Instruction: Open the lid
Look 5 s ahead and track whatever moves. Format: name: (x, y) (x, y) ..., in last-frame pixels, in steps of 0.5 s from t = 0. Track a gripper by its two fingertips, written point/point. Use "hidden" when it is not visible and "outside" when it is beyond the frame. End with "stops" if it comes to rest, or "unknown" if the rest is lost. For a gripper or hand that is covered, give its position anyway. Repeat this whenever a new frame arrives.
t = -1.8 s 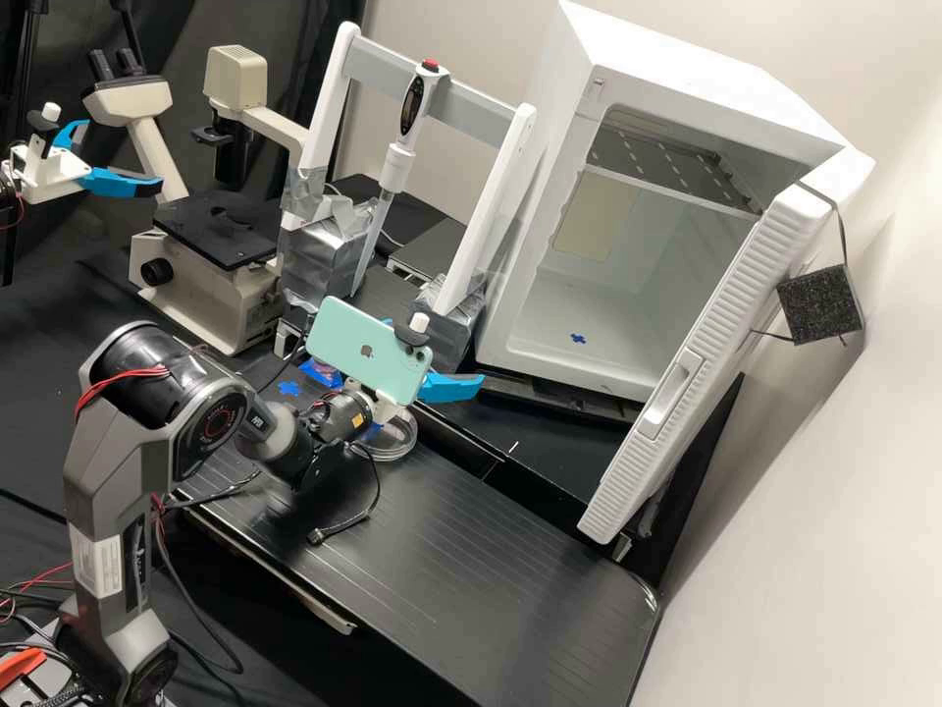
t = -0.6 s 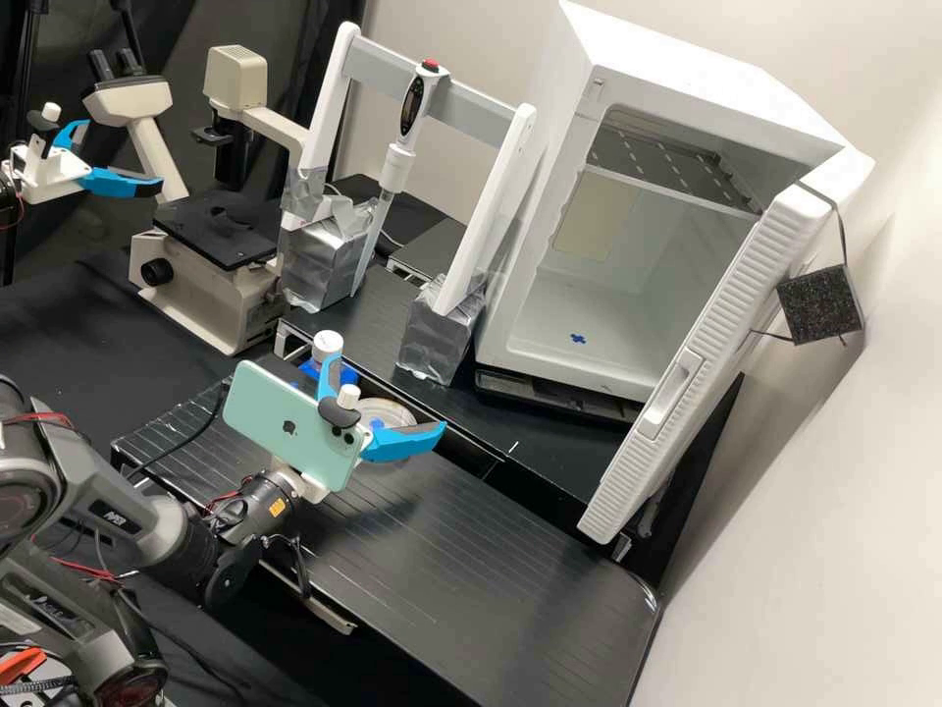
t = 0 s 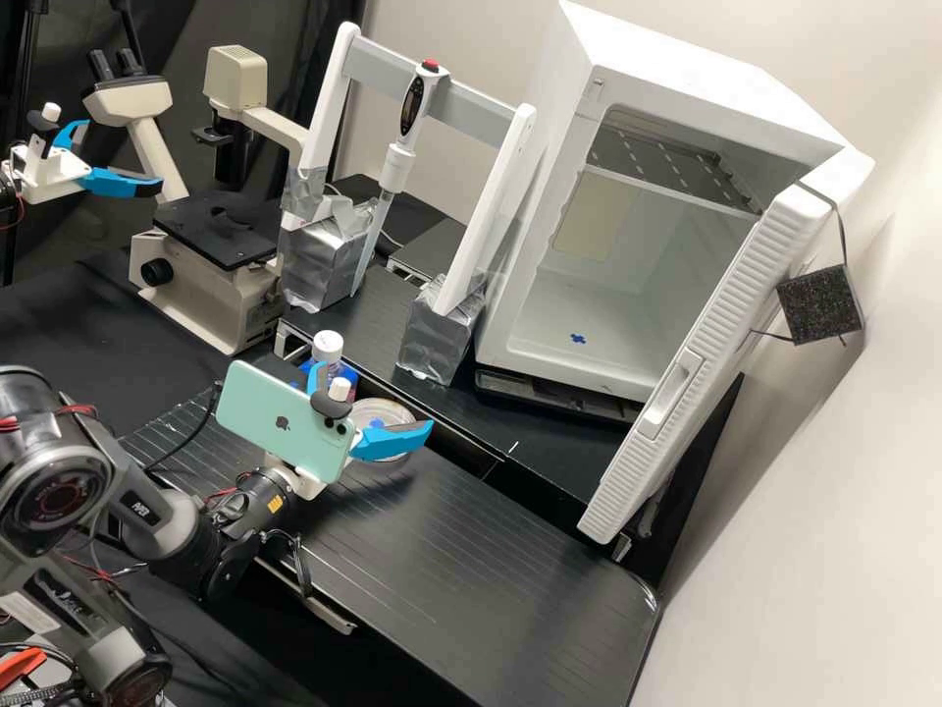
clear petri dish lid with blue mark: (378, 426) (378, 426) (378, 426) (378, 426) (378, 426) (381, 424) (392, 413) (397, 406) (390, 402) (353, 390) (377, 405)
clear petri dish base: (378, 433) (378, 433) (378, 433) (378, 433) (378, 433) (381, 431) (392, 420) (413, 456) (424, 477) stops
robot's right gripper: (427, 423)/(346, 375) (428, 436)/(349, 387) (427, 442)/(377, 408) (428, 444)/(378, 409) (425, 440)/(374, 405) (424, 439)/(373, 404) (427, 419)/(373, 382) (467, 464)/(420, 414) (435, 421)/(381, 381) (401, 403)/(343, 372) (416, 416)/(361, 382)

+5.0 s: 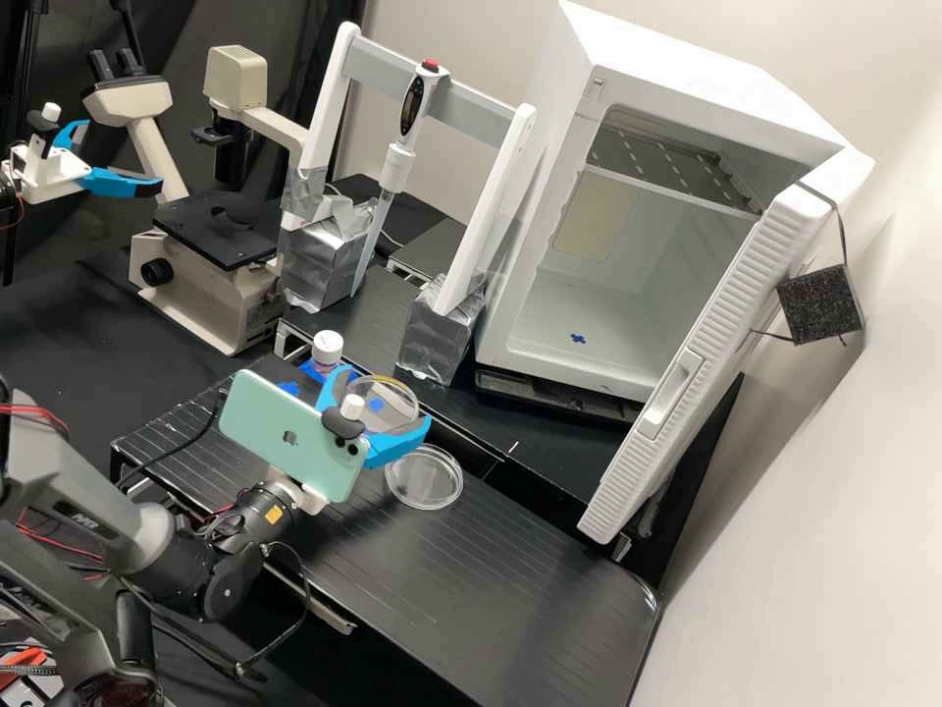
clear petri dish lid with blue mark: (377, 405) (403, 435) (425, 449) (443, 465) (454, 490) (442, 476) (432, 465) (426, 463) (420, 461) (414, 465) (411, 473)
robot's right gripper: (416, 416)/(361, 382) (459, 470)/(413, 424) (471, 481)/(425, 432) (480, 493)/(437, 439) (498, 529)/(459, 472) (484, 509)/(441, 454) (475, 497)/(430, 445) (461, 473)/(413, 426) (456, 483)/(408, 437) (470, 501)/(397, 431) (475, 499)/(403, 426)

